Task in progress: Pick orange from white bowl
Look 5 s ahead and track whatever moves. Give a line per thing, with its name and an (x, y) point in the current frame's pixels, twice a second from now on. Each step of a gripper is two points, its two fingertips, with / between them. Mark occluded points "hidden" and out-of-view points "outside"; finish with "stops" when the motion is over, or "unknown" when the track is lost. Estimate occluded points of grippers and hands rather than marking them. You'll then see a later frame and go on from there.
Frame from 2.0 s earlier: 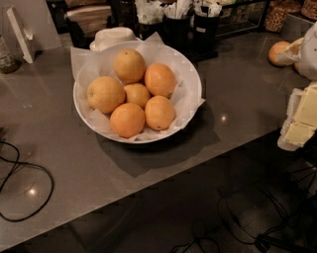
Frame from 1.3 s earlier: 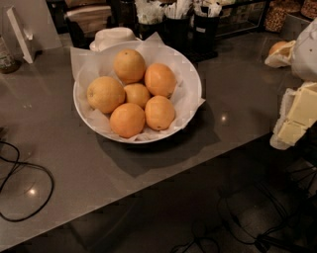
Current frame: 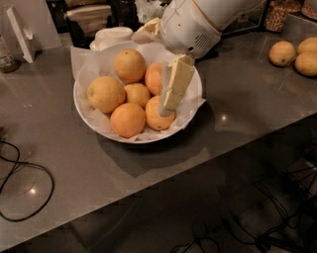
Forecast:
robot gripper: (132, 39)/(164, 114) (114, 28)/(145, 97) (107, 24)/(137, 91) (109, 28)/(139, 93) (106, 42)/(137, 98) (110, 47)/(137, 102) (108, 49)/(130, 99) (107, 53)/(127, 97) (106, 54)/(126, 94) (106, 53)/(128, 95) (109, 48)/(130, 98)

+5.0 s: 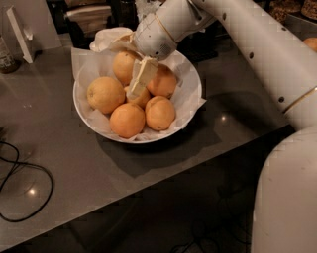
robot gripper: (109, 48)/(130, 98) (106, 47)/(128, 92) (104, 43)/(125, 84) (103, 41)/(123, 80) (106, 42)/(125, 83) (110, 44)/(127, 86) (112, 46)/(128, 88) (115, 48)/(130, 89) (117, 49)/(129, 88) (117, 50)/(127, 86) (118, 51)/(125, 84)

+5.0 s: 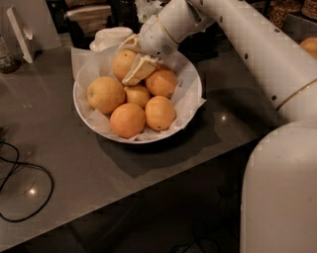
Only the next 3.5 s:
orange: (128, 67) (129, 66) (129, 65) (120, 59) (115, 56) (124, 62) (133, 69) (124, 83)
robot gripper: (118, 51)/(125, 84) (119, 51)/(125, 84) (119, 50)/(124, 84) (104, 43)/(116, 82) (93, 38)/(112, 83) (102, 38)/(116, 95) (111, 37)/(119, 108) (98, 48)/(108, 126)

